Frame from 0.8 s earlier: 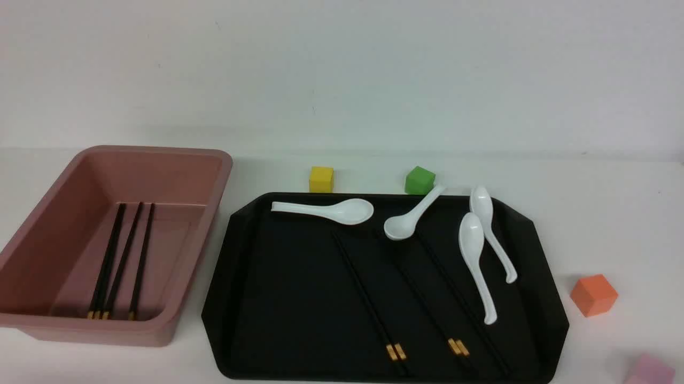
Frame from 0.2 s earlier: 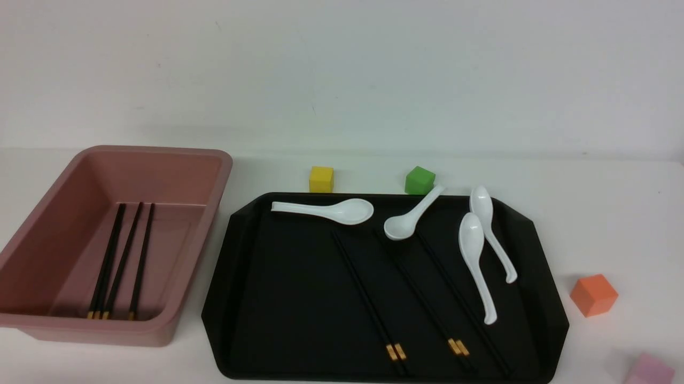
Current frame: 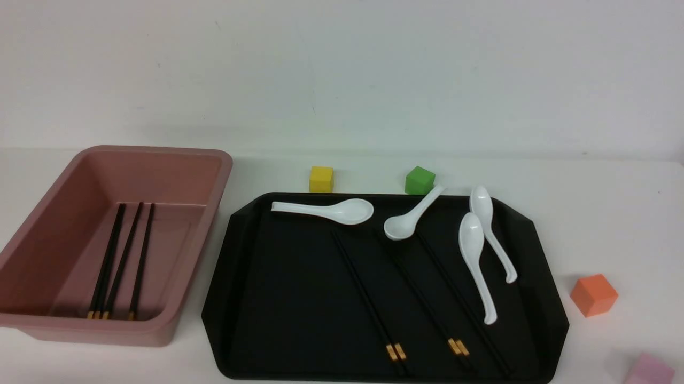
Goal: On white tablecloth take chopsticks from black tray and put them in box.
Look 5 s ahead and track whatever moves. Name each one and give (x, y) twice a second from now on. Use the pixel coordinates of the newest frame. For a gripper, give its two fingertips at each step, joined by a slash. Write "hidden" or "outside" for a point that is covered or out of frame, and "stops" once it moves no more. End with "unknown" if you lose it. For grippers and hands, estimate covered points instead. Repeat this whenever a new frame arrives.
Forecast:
pair of black chopsticks with gold bands: (371, 304) (371, 304) (371, 304) (371, 304) (371, 304) (371, 304) (371, 304) (371, 304) (349, 268) (299, 233) (143, 212)
black tray: (385, 288) (385, 288) (385, 288) (385, 288) (385, 288) (385, 288) (385, 288) (385, 288) (375, 291) (368, 293) (368, 293)
robot's left gripper: outside outside outside (1, 241)/(1, 241) outside (334, 332)/(343, 328) (368, 314)/(394, 301) (366, 329)/(388, 314) (352, 326)/(361, 322) (311, 214)/(322, 212) (136, 205)/(148, 205)

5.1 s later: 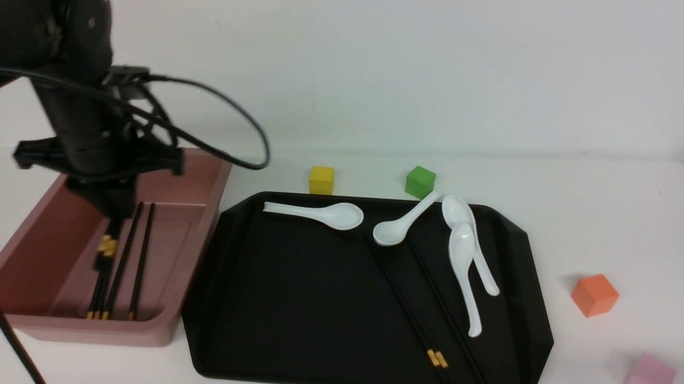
pair of black chopsticks with gold bands: (114, 219) (127, 258) (153, 261) stops
robot's left gripper: (116, 209)/(128, 210) (118, 256)/(135, 259) (114, 226)/(115, 226) (90, 294)/(90, 294) (62, 357)/(62, 357) (39, 376)/(39, 376) outside stops

